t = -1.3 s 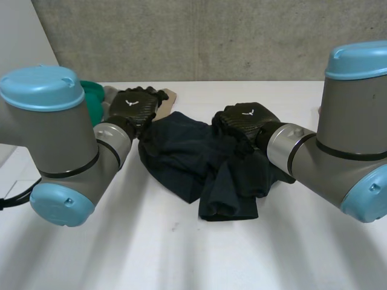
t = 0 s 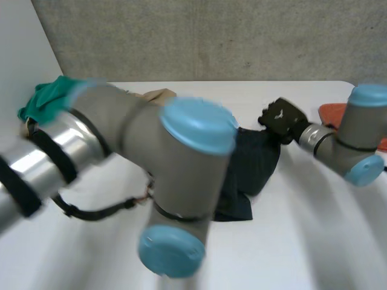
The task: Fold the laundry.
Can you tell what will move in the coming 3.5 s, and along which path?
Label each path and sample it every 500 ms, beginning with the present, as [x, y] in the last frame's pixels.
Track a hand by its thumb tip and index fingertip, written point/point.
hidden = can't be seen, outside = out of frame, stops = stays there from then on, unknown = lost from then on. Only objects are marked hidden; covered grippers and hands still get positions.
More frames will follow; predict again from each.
black shirt: [218, 164] [202, 111] [200, 124] [197, 126] [198, 139] [200, 147] [203, 156] [212, 197]
left robot hand: [209, 151]/[212, 136] [126, 45]/[131, 40] [125, 83]/[130, 76] [127, 132]/[136, 121] [128, 178]/[140, 157] [136, 200]/[149, 176] [150, 195]/[163, 179] [145, 217]/[160, 205]
right robot hand: [272, 137]/[262, 125] [303, 60]/[293, 48] [272, 105]/[263, 93] [266, 155]/[255, 139] [270, 187]/[252, 162] [271, 199]/[250, 172] [273, 192]/[254, 174] [284, 227]/[267, 210]

